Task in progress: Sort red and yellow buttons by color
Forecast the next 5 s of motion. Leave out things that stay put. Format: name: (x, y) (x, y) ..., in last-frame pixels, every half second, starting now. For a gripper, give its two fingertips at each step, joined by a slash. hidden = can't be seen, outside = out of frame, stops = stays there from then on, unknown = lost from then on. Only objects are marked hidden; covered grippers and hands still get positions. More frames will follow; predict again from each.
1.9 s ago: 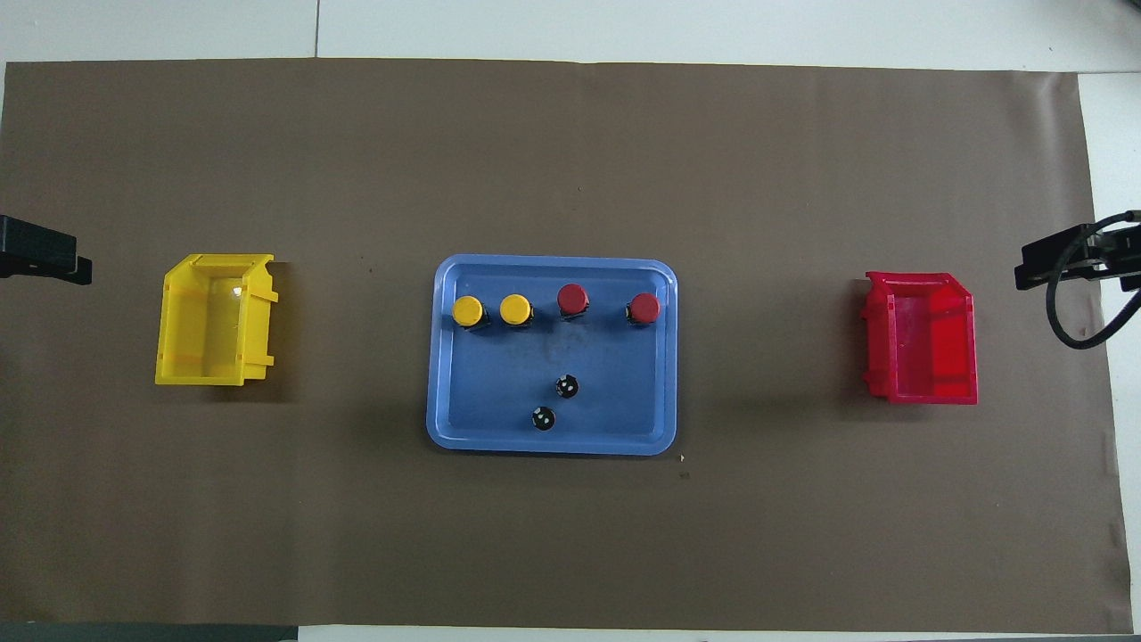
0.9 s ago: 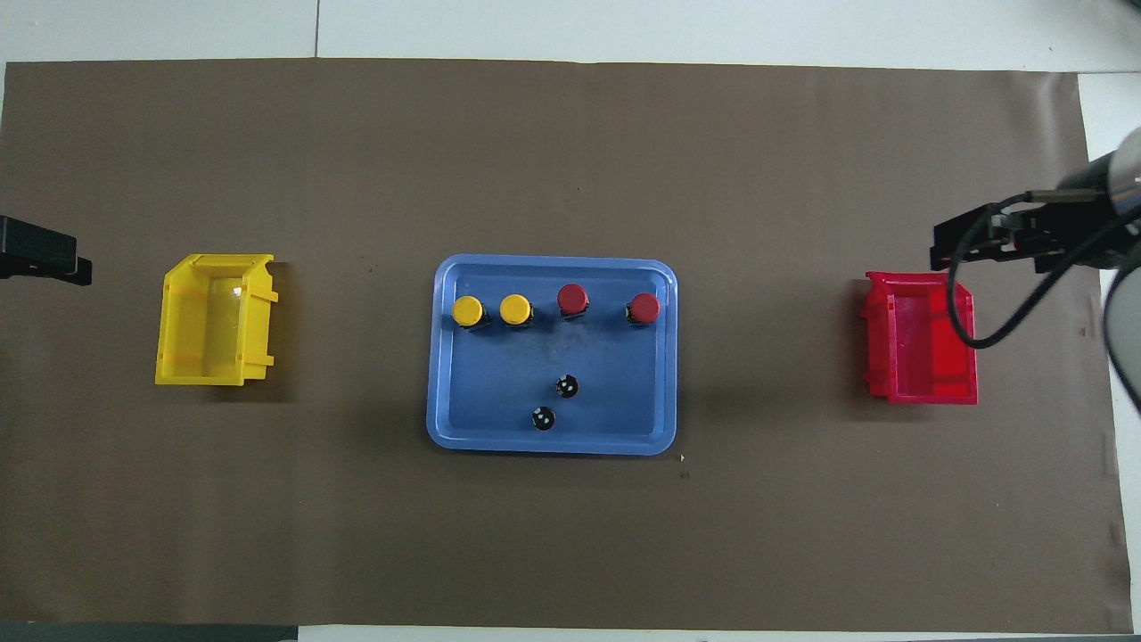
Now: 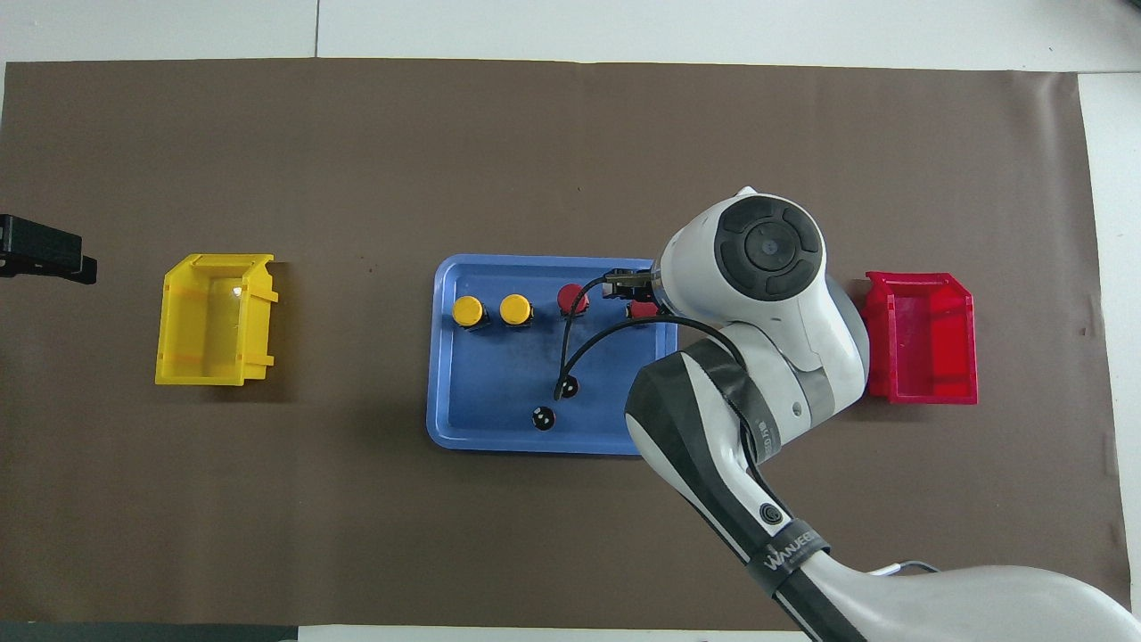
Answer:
red button: (642, 309) (642, 309) hidden hidden (752, 259) (892, 276) (934, 335) (925, 356) (922, 366) stops
yellow button: (469, 312) (469, 312) (469, 312) (469, 312) (469, 312) (469, 312) (469, 312) (469, 312) (469, 312) (469, 312) (391, 304)
robot's left gripper: (83, 270)/outside (74, 233)/outside (68, 235)/outside (73, 239)/outside (101, 250)/outside (331, 270)/(254, 277) (465, 286)/(404, 294) (467, 296)/(410, 304) (488, 304)/(432, 313) (479, 308)/(451, 315) (414, 297)/(382, 301)
robot's right gripper: (693, 292)/(624, 290) (672, 301)/(616, 299) (671, 304)/(622, 304) (665, 304)/(624, 304) (677, 279)/(647, 278) (930, 266)/(895, 272) (967, 320)/(936, 327) (953, 342)/(923, 348) (934, 358)/(905, 363) (973, 332)/(922, 345) (925, 256)/(858, 264)

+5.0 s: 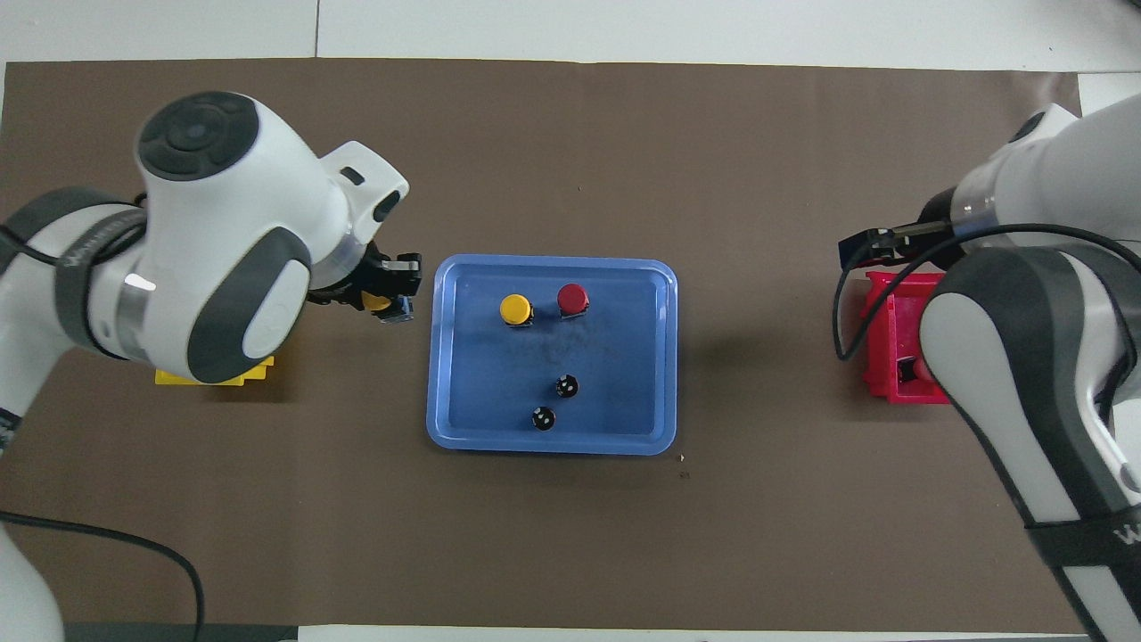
red button: (572, 300) (572, 300) (572, 300) hidden hidden (683, 244) (854, 274) (929, 299) (921, 311) stops
yellow button: (385, 303) (180, 298) (176, 322) (201, 338) (207, 337) (207, 337) (207, 337) (207, 337) (207, 337) (207, 337) hidden
robot's left gripper: (401, 296)/(368, 299) (168, 290)/(134, 291) (169, 317)/(138, 317) (201, 339)/(172, 338) (206, 338)/(174, 338) (228, 335)/(188, 336) (209, 303)/(134, 302) (368, 264)/(291, 276) (530, 290)/(466, 303) (537, 299)/(481, 311) (524, 304)/(496, 312)
robot's right gripper: (914, 252)/(846, 259) (647, 258)/(582, 253) (598, 271)/(542, 268) (597, 289)/(548, 287) (588, 292)/(556, 291) (671, 239)/(638, 239) (957, 255)/(922, 260) (958, 281)/(927, 289) (944, 295)/(914, 302) (940, 308)/(912, 314) (933, 309)/(905, 315)

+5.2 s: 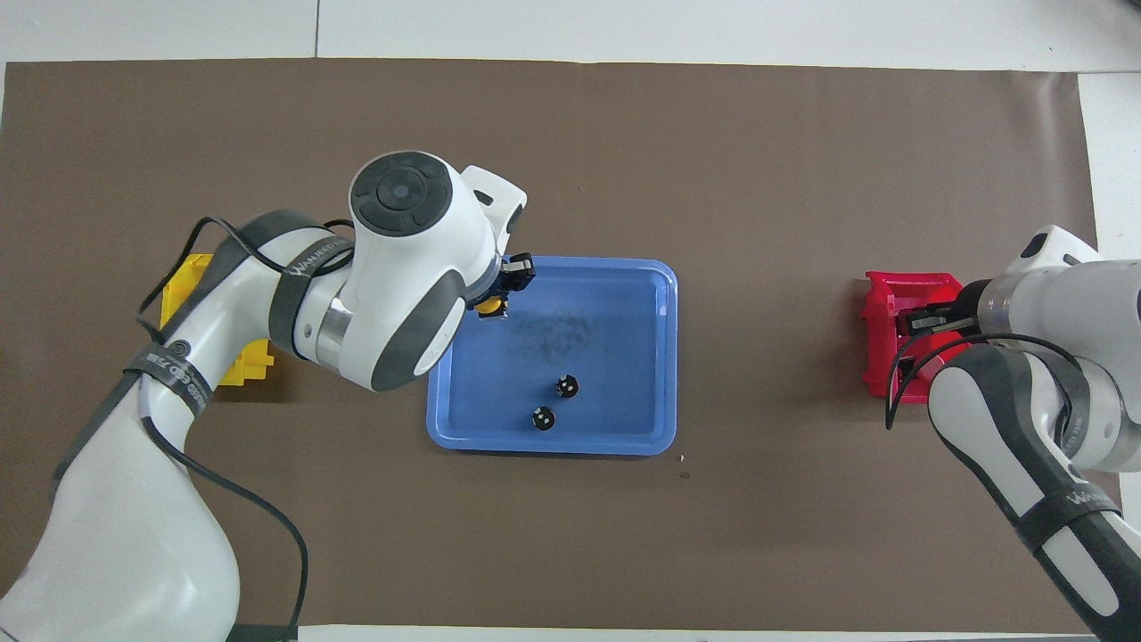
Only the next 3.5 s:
yellow button: (488, 303) (272, 235) (174, 243) (204, 284) (211, 288) stops
robot's left gripper: (499, 291)/(470, 299) (269, 222)/(234, 224) (179, 231)/(146, 232) (204, 275)/(173, 275) (213, 282)/(183, 283) (224, 279)/(191, 280) (218, 267)/(164, 268) (143, 234)/(55, 234)
robot's right gripper: (935, 308)/(903, 315) (998, 275)/(928, 290) (1093, 289)/(1000, 295) outside/(1070, 294) outside/(1079, 293) outside/(1075, 295) stops

